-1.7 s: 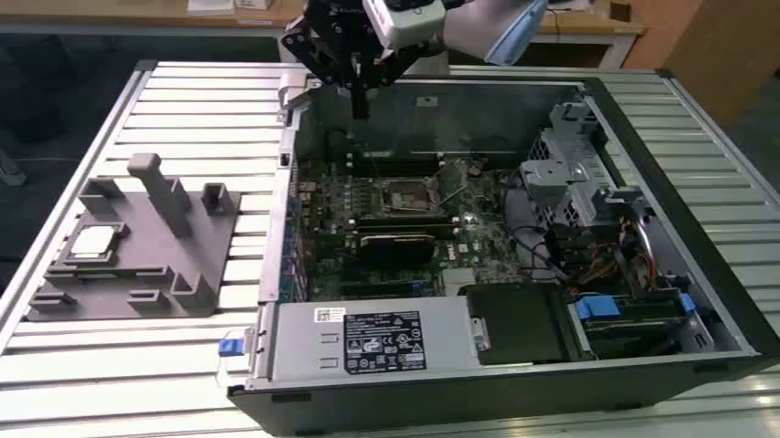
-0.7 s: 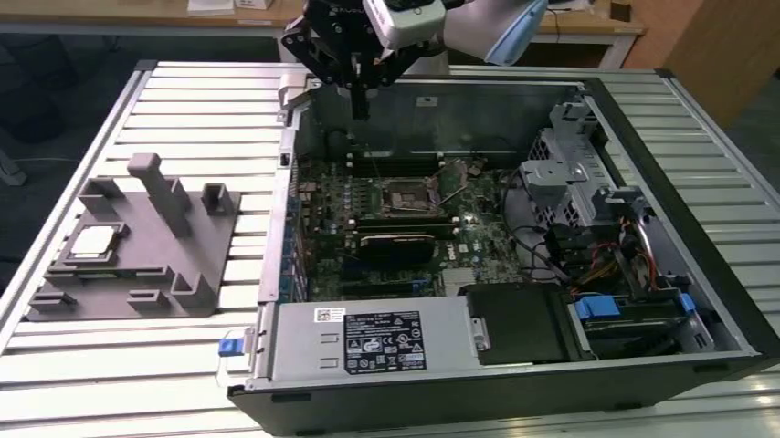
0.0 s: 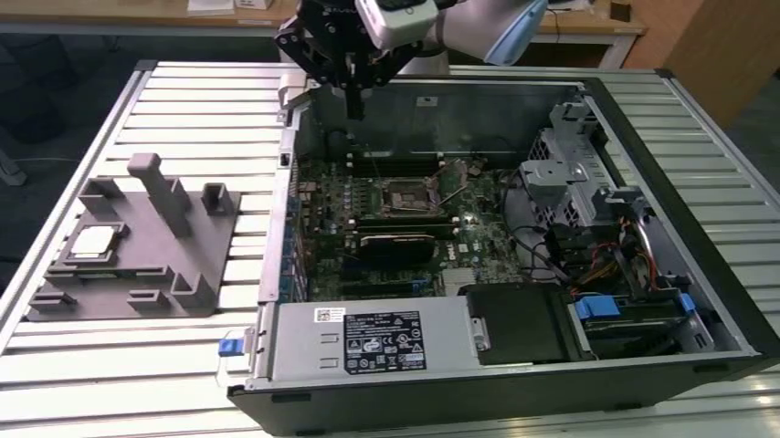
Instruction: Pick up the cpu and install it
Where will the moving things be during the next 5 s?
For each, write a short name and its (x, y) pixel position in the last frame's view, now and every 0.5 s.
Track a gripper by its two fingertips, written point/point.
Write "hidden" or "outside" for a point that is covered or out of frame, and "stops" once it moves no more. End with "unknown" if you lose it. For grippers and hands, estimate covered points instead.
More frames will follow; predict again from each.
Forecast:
gripper: (355, 114)/(354, 114) (348, 114)/(348, 114) (342, 114)/(342, 114) (336, 114)/(335, 114) (330, 114)/(329, 114) (322, 114)/(322, 114) (314, 114)/(314, 114) (305, 114)/(305, 114) (295, 114)/(295, 114) (282, 114)/(282, 114) (269, 114)/(268, 114)

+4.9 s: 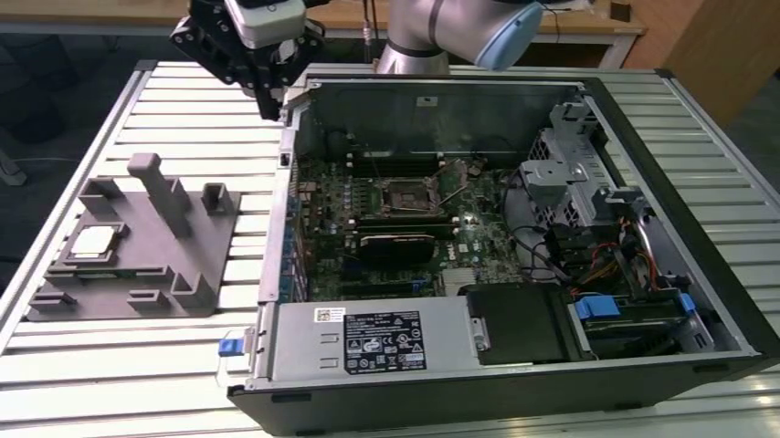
gripper: (271, 114)/(271, 114) (258, 114)/(257, 114) (246, 114)/(245, 114) (233, 114)/(232, 114) (220, 114)/(220, 114) (207, 114)/(207, 114) (195, 114)/(194, 114) (183, 114)/(183, 114) (167, 115)/(166, 115) (152, 116)/(151, 116) (137, 118)/(136, 118)

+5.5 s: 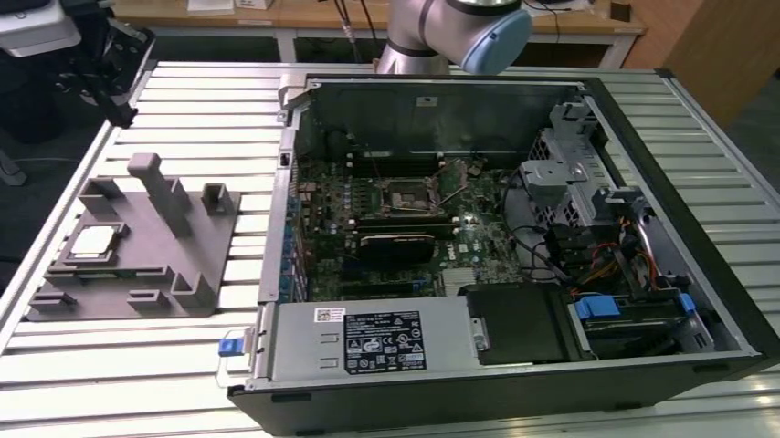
gripper: (125, 120)/(125, 120) (117, 124)/(116, 124) (112, 128)/(111, 128) (109, 133)/(108, 133) (106, 138)/(105, 138) (103, 143)/(103, 143) (100, 149)/(100, 149) (97, 154)/(97, 154) (94, 160)/(93, 160) (88, 166)/(88, 166) (84, 171)/(84, 171)

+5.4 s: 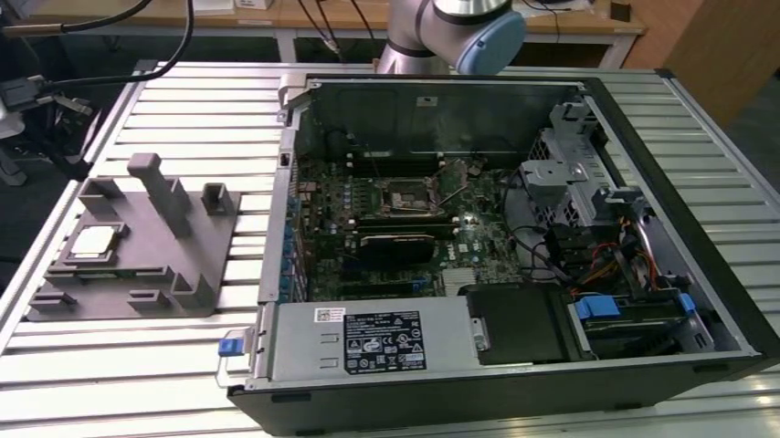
gripper: (82, 173)/(82, 173) (81, 176)/(80, 176) (80, 176)/(79, 176) (78, 176)/(78, 176) (77, 177)/(77, 177) (75, 179)/(75, 179) (74, 181)/(74, 181) (73, 183)/(73, 183) (73, 185)/(72, 185) (74, 189)/(74, 189) (78, 194)/(77, 194)

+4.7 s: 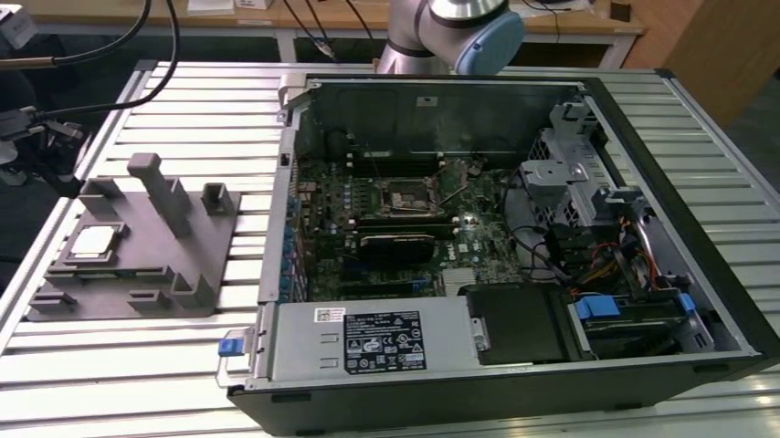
gripper: (76, 191)/(75, 191) (78, 196)/(78, 196) (79, 201)/(79, 201) (79, 207)/(79, 207) (81, 213)/(80, 213) (82, 219)/(81, 219) (84, 224)/(84, 224) (86, 228)/(85, 228) (86, 232)/(85, 232) (87, 236)/(87, 236) (90, 237)/(90, 237)

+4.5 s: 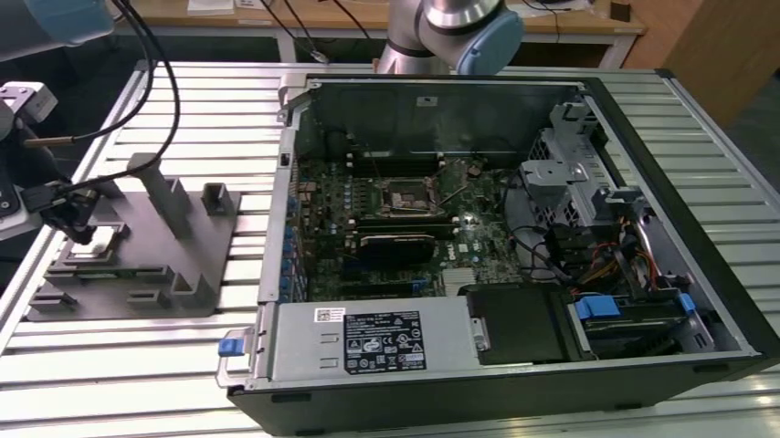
gripper: (87, 236)/(87, 236) (90, 237)/(90, 237) (92, 237)/(91, 237) (92, 238)/(92, 238) (93, 238)/(92, 238) (99, 238)/(86, 238) (105, 237)/(79, 238) (110, 237)/(73, 237) stops

